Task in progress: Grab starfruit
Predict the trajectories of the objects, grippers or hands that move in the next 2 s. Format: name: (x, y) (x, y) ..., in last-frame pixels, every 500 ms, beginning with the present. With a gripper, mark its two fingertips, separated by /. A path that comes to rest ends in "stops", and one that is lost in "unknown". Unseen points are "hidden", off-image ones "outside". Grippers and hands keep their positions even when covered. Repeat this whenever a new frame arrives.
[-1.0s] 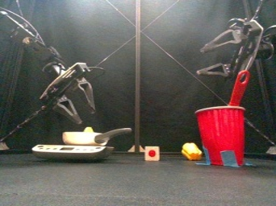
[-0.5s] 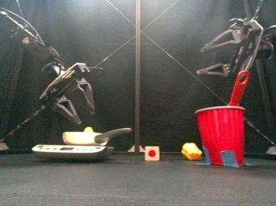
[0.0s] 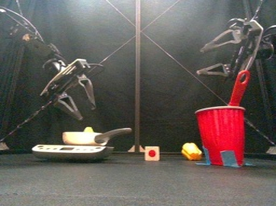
robot's left gripper: (78, 109)/(92, 96) (71, 107)/(86, 97) (75, 119)/(91, 109) (73, 126)/(90, 117) (75, 129)/(92, 119)

